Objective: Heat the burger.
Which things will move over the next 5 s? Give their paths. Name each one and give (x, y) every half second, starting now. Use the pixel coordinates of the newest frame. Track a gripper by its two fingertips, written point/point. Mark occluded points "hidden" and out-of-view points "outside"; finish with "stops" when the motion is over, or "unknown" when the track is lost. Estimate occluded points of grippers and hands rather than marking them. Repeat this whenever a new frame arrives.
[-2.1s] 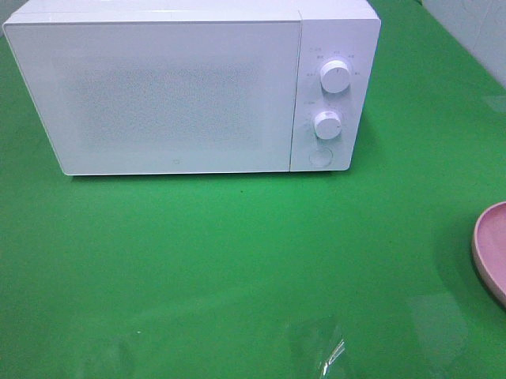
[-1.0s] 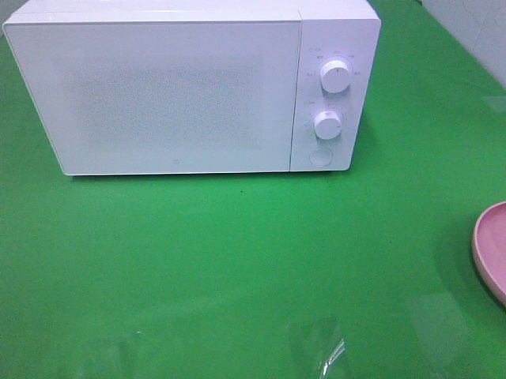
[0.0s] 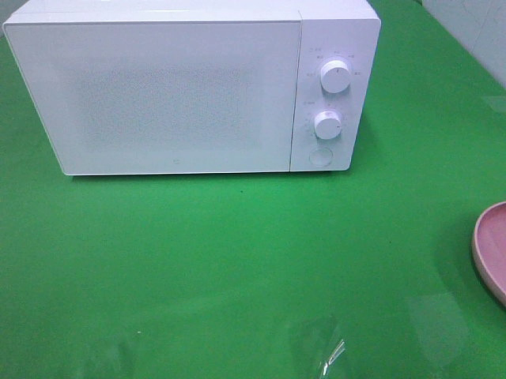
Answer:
black robot gripper: outside outside (492, 101)/(496, 101) (440, 134)/(444, 134) (400, 144)/(405, 144) (386, 156)/(391, 156) (378, 174)/(383, 174) (367, 165)/(367, 169) (355, 179)/(354, 184) (347, 189)/(346, 195) (341, 172)/(340, 178)

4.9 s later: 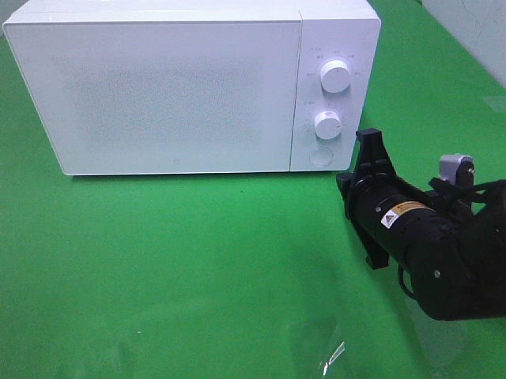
white microwave door: (158, 97) (158, 97) (158, 97) (158, 97) (158, 97) (152, 111) (130, 143) (97, 167) (90, 172) stops
black robot gripper: (342, 174)/(341, 180) (337, 163)/(336, 168) (330, 160)/(330, 164) (324, 156)/(324, 160) (320, 153)/(320, 158) (317, 152)/(317, 157) (316, 152)/(316, 157) (317, 152)/(317, 157) (327, 156)/(327, 161) (340, 161)/(340, 165) (339, 160)/(338, 165)

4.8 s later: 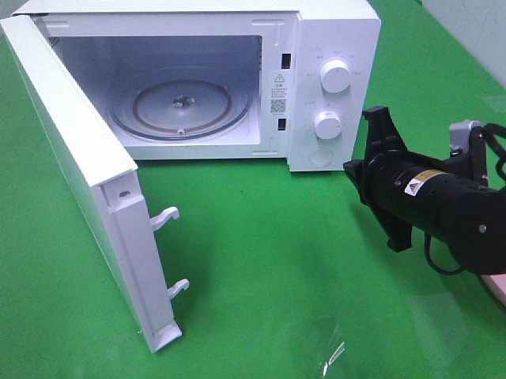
black robot gripper: (347, 163)/(347, 168) (327, 155)/(326, 160) (333, 164)/(331, 170) (356, 186)/(353, 191) (422, 208)/(417, 215) (489, 218)/(482, 231) (497, 228)/(485, 249) (496, 248)/(478, 273) (495, 259)/(471, 287) (497, 264)/(478, 286) (499, 269)/(486, 284)

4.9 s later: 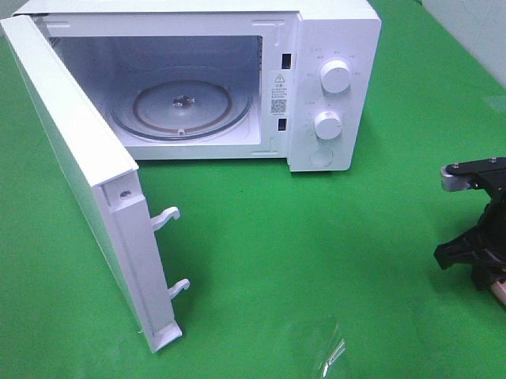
pink plate: (504, 257) hidden hidden hidden (504, 249) (504, 248) (504, 243) (486, 232) (454, 227) (421, 228) (388, 230)
burger with lettuce: hidden hidden hidden hidden hidden hidden (504, 206) (479, 194) (438, 189) (395, 190) (350, 192)
black robot gripper: (498, 268)/(484, 284) (504, 271)/(496, 285) (504, 273)/(502, 286) (504, 275)/(504, 286) (504, 276)/(504, 286) (504, 278)/(504, 288) (504, 278)/(504, 287) (497, 271)/(497, 280) (479, 266)/(478, 276) (454, 265)/(453, 274) (426, 265)/(426, 274)

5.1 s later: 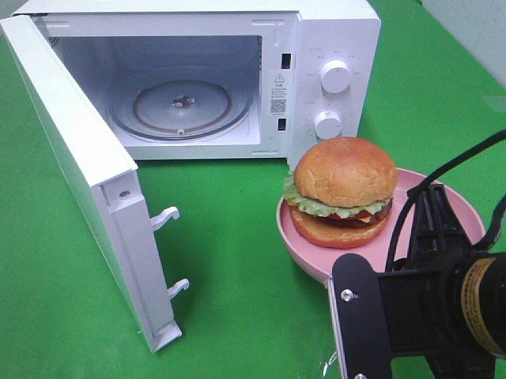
pink plate: (381, 231) (347, 219) (314, 208) (294, 189) (283, 180) (265, 189) (244, 170) (226, 160) (209, 148) (196, 134) (191, 125)
burger with lettuce: (341, 192) (308, 184) (275, 175) (256, 159) (246, 151) (227, 162) (209, 144) (192, 134) (177, 123) (165, 108) (159, 100)
black robot gripper: (421, 265)/(421, 274) (394, 252)/(395, 262) (368, 240)/(369, 251) (345, 226)/(346, 237) (324, 229)/(332, 240) (310, 238)/(319, 253) (285, 216)/(294, 228) (268, 198)/(274, 208) (250, 179)/(253, 188) (232, 162)/(235, 171) (222, 151)/(226, 161)

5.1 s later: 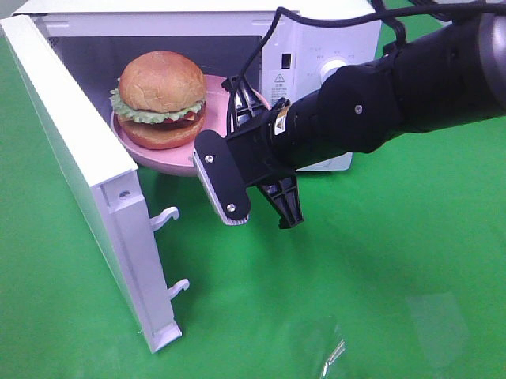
pink plate: (192, 125) (189, 117) (185, 106) (178, 97) (174, 93) (178, 89) (185, 94) (185, 92) (188, 98) stops
burger with lettuce: (160, 100) (160, 93) (161, 82) (156, 75) (153, 72) (159, 70) (165, 75) (166, 74) (168, 80) stops
black robot gripper: (221, 150)/(225, 159) (217, 141)/(221, 150) (210, 127)/(213, 136) (200, 115)/(203, 124) (193, 110)/(196, 118) (196, 106)/(199, 115) (201, 110)/(204, 119) (200, 107)/(203, 116) (201, 99)/(206, 121) (205, 96)/(212, 126) (217, 95)/(224, 128)

